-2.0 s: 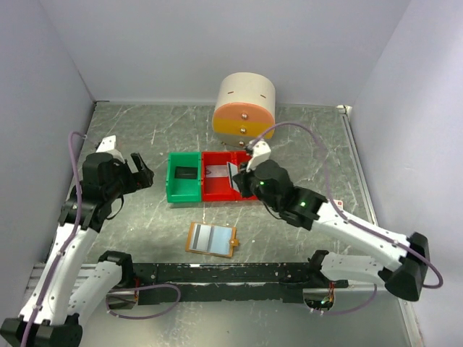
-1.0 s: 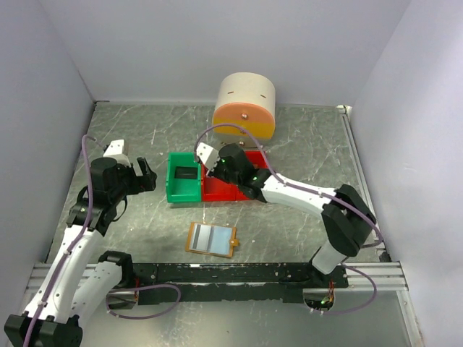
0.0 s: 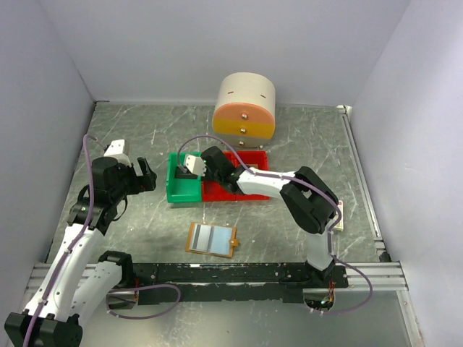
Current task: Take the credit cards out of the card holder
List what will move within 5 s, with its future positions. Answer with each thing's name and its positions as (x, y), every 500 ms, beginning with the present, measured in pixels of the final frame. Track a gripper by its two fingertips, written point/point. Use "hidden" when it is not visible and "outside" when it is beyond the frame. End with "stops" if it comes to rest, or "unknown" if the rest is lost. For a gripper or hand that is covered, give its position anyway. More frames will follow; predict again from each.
robot's left gripper: (131, 177)/(155, 175) (131, 177)/(155, 175) (132, 178)/(156, 175) (132, 178)/(156, 175) (133, 179)/(157, 176) (152, 187)/(171, 185) (185, 228)/(196, 227) (193, 239)/(197, 238) (193, 242)/(197, 241) stops
robot's right gripper: (218, 167)/(218, 166) (218, 170)/(218, 168) (219, 178)/(221, 169) (213, 157)/(227, 143) (223, 206)/(236, 205) (209, 232)/(221, 233) (210, 238)/(218, 238) (215, 230)/(221, 231) (206, 235)/(211, 236) stops

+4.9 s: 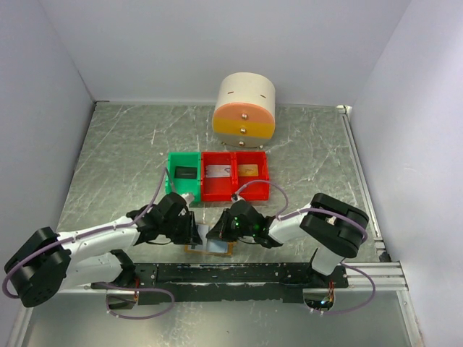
robot's left gripper: (196, 243)/(202, 242) (188, 237)/(198, 236) (191, 240)/(196, 239) (191, 240)/(194, 240) (192, 240)/(194, 240) (191, 241)/(194, 241) (191, 241)/(194, 240) (191, 241)/(194, 241) (189, 242)/(196, 242) (191, 239)/(197, 239) (197, 233)/(203, 232)

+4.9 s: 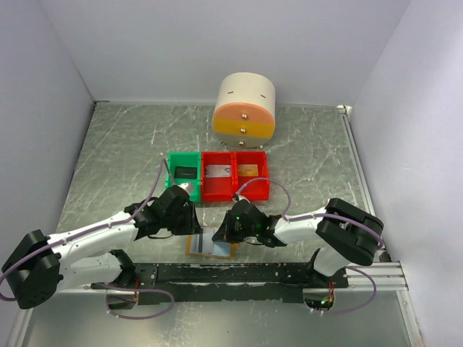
grey striped credit card: (205, 241) (205, 241) (203, 241) (209, 242) (210, 242) (211, 242) (215, 239) (220, 233) (225, 227) (213, 231) hidden
robot's left gripper: (196, 232)/(202, 232) (199, 241)/(200, 241) (197, 241)/(199, 241) (195, 240)/(199, 241) (199, 237)/(203, 238) (203, 243)/(206, 243) (203, 243)/(205, 243) (201, 243)/(204, 243) (187, 232)/(204, 233) (154, 197)/(177, 192) (137, 189)/(163, 186)
robot's right gripper: (213, 238)/(214, 238) (213, 238)/(214, 238) (210, 239)/(211, 239) (217, 241)/(217, 241) (217, 241)/(218, 241) (216, 241)/(218, 242) (214, 242)/(215, 243) (216, 240)/(217, 240) (228, 228)/(228, 228) (215, 232)/(216, 231) (219, 206)/(220, 205)

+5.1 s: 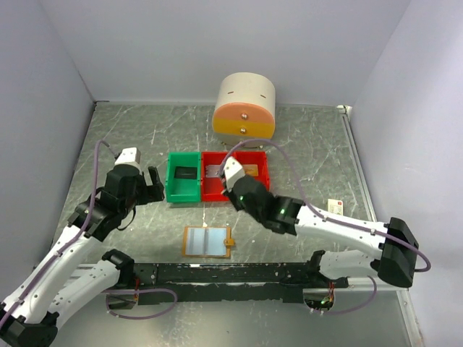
robot's right gripper: (229, 190)/(230, 189) (223, 173)/(223, 173) (221, 171)/(221, 171) (220, 166)/(221, 165) (222, 169)/(223, 166) (222, 174)/(224, 164) (221, 173)/(224, 162) (224, 156)/(249, 143) (217, 186)/(240, 181) (202, 214)/(226, 209) (202, 219)/(224, 216)

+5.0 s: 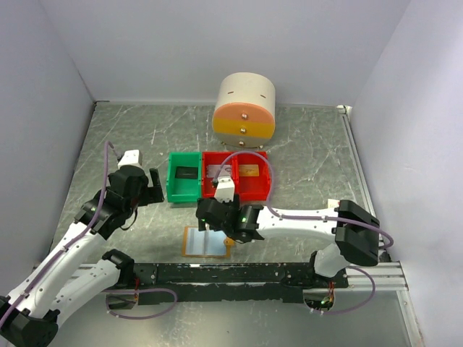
robot's left gripper: (134, 191)/(160, 188) (134, 191)/(160, 188) (130, 191)/(156, 186) (129, 191)/(155, 186) (131, 191)/(157, 186) (170, 216)/(188, 213) (184, 239)/(196, 234) (190, 241)/(199, 235) (197, 244)/(201, 242) (198, 239)/(202, 237) (211, 240)/(222, 238)
robot's right gripper: (201, 218)/(224, 215) (199, 224)/(216, 222) (191, 233)/(206, 231) (194, 232)/(200, 231) (197, 233)/(198, 233) (206, 231)/(206, 231) (204, 232)/(205, 232) (203, 232)/(204, 232) (201, 231)/(204, 232) (208, 222)/(220, 225) (236, 218)/(250, 223)

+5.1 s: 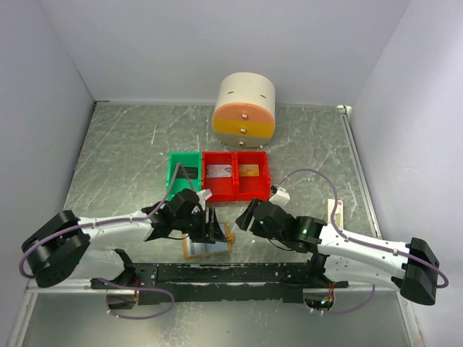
robot's left gripper: (214, 242)/(226, 240) (209, 234)/(223, 233) (170, 235)/(186, 227) (155, 239)/(170, 228) (156, 239)/(171, 228) (160, 238)/(174, 229) (157, 240)/(172, 228) (155, 240)/(168, 228) (163, 237)/(177, 228) (180, 243)/(188, 239) (190, 248)/(196, 245)
robot's right gripper: (238, 220)/(252, 225) (231, 225)/(247, 229) (207, 225)/(219, 225) (193, 234)/(203, 233) (194, 238)/(201, 236) (202, 238)/(203, 237) (186, 236)/(203, 231) (189, 239)/(202, 235) (191, 236)/(203, 235) stops

